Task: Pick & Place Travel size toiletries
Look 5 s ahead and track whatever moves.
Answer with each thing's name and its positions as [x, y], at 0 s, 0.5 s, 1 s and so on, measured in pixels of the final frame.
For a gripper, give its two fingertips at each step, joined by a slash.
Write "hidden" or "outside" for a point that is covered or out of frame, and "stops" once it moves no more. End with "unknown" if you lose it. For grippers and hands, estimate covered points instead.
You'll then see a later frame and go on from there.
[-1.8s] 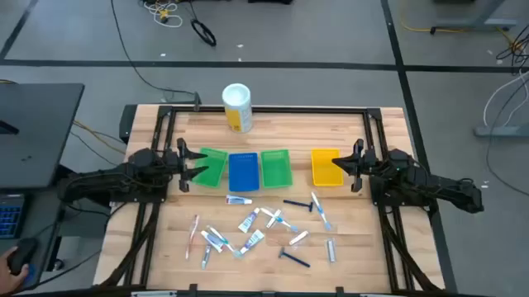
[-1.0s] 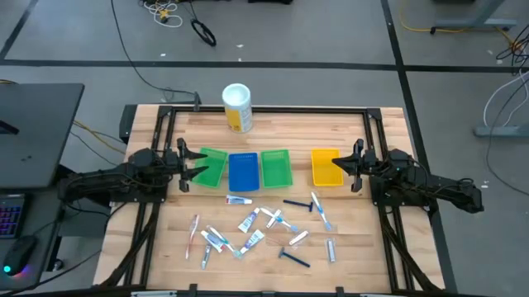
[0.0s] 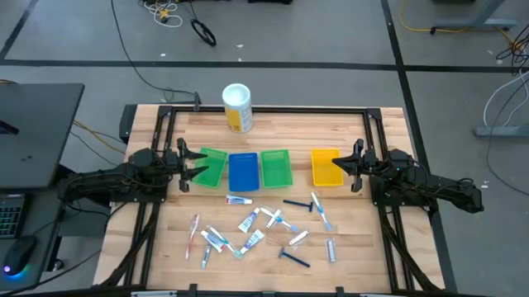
robot's left gripper: [208, 157]/[209, 167] [208, 157]/[209, 167] [206, 152]/[207, 162] [206, 152]/[206, 161] [204, 155]/[203, 164] [210, 149]/[209, 159] [215, 144]/[215, 155] [217, 151]/[218, 161] [215, 144]/[218, 154] stops
robot's right gripper: [332, 160]/[332, 160] [332, 160]/[332, 160] [332, 160]/[332, 160] [333, 159]/[333, 159] [350, 134]/[350, 134] [360, 137]/[360, 137] [329, 150]/[328, 145] [310, 197]/[311, 193] [323, 218]/[324, 214] [321, 211]/[324, 208] [321, 214]/[324, 210]

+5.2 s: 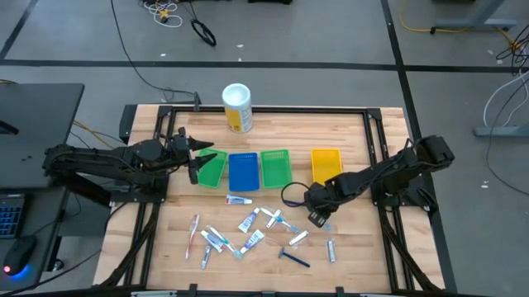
blue and white toothbrush: [322, 211] [322, 211] [323, 210] [323, 205] [322, 199] [327, 171] [325, 167] stops
robot's left gripper: [215, 144]/[218, 154] [215, 144]/[218, 154] [215, 144]/[218, 154] [215, 144]/[218, 154] [215, 144]/[218, 154] [215, 145]/[218, 155] [215, 146]/[218, 156] [215, 146]/[218, 156] [215, 146]/[218, 156] [215, 150]/[217, 159] [219, 155]/[222, 164]
robot's right gripper: [320, 213]/[324, 209] [317, 211]/[323, 206] [319, 210]/[323, 206] [321, 211]/[323, 209] [319, 201]/[321, 199] [318, 167]/[320, 164] [322, 162]/[324, 160] [320, 169]/[323, 166] [318, 169]/[323, 163] [301, 172]/[306, 163] [296, 185]/[300, 175]

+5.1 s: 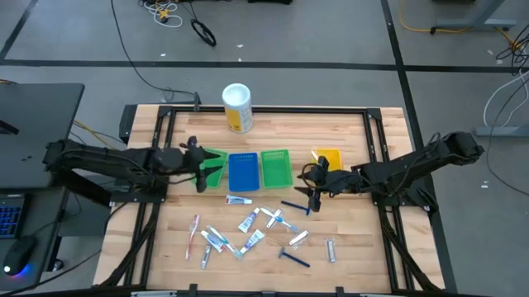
blue and white toothbrush: [279, 219] [279, 219] [279, 219] [279, 218] [279, 216] [279, 214] [294, 197] [309, 179] [324, 162] stops
robot's right gripper: [294, 189]/[297, 178] [285, 211]/[286, 201] [280, 222]/[282, 211] [282, 223]/[284, 212] [282, 220]/[283, 214] [282, 220]/[283, 217] [288, 213]/[289, 211] [309, 178]/[310, 175] [325, 166]/[327, 164] stops

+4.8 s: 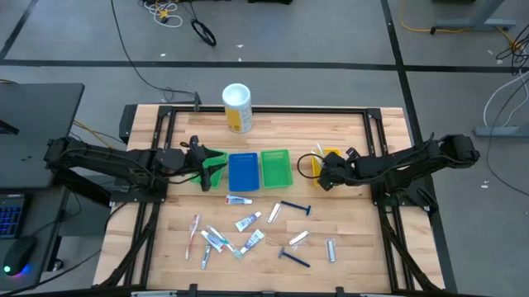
robot's left gripper: [224, 154]/[227, 163] [224, 154]/[227, 164] [224, 154]/[227, 163] [222, 155]/[225, 164] [217, 162]/[221, 170] [213, 172]/[217, 180] [206, 196]/[212, 203] [193, 215]/[202, 220] [187, 225]/[196, 229] [188, 225]/[196, 229] [188, 228]/[196, 233]
robot's right gripper: [328, 166]/[330, 164] [325, 169]/[329, 165] [323, 171]/[330, 163] [323, 169]/[330, 161] [312, 164]/[319, 156] [308, 163]/[315, 155] stops

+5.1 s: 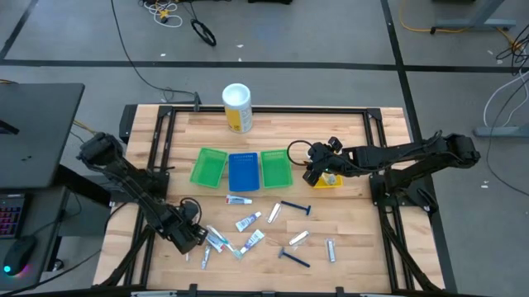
pink and white toothbrush: [192, 237] [191, 236] [193, 233] [207, 223] [221, 213] [238, 200] [259, 182] [273, 171] [275, 169] stops
robot's left gripper: [189, 228]/[197, 232] [189, 228]/[194, 231] [191, 231]/[191, 231] [187, 216]/[188, 217] [208, 202]/[208, 203] [240, 195]/[240, 196] [265, 178]/[265, 179] [279, 167]/[279, 168] stops
robot's right gripper: [304, 162]/[311, 153] [303, 162]/[310, 153] [303, 162]/[310, 153] [302, 162]/[308, 152] [291, 173]/[294, 161] [287, 180]/[287, 168] [280, 181]/[280, 168] [270, 178]/[271, 166] [266, 175]/[267, 168] [267, 172]/[267, 171] [268, 174]/[268, 173]

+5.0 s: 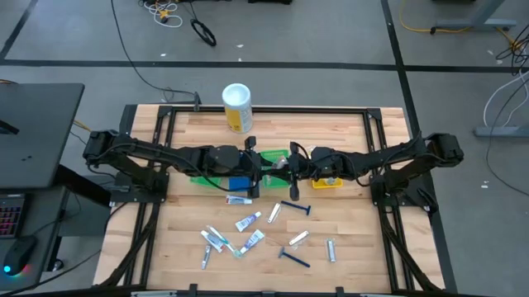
pink and white toothbrush: [275, 169] [294, 168] [306, 167] [315, 167] [319, 170] [318, 169] [319, 170] [317, 167] stops
robot's left gripper: [277, 164]/[277, 168] [271, 159]/[272, 170] [270, 159]/[272, 170] [269, 159]/[271, 170] [269, 160]/[270, 170] [268, 160]/[270, 171] [268, 160]/[269, 171] [263, 156]/[265, 167] [243, 157]/[245, 167] [234, 191]/[232, 201] [233, 215]/[229, 224]
robot's right gripper: [268, 174]/[268, 172] [283, 168]/[283, 167] [310, 170]/[311, 169] [320, 169]/[321, 168] [321, 173]/[322, 171] [321, 173]/[324, 170] [321, 177]/[324, 173] [324, 175]/[327, 170] [321, 179]/[325, 171] [310, 178]/[313, 170] [303, 175]/[306, 166]

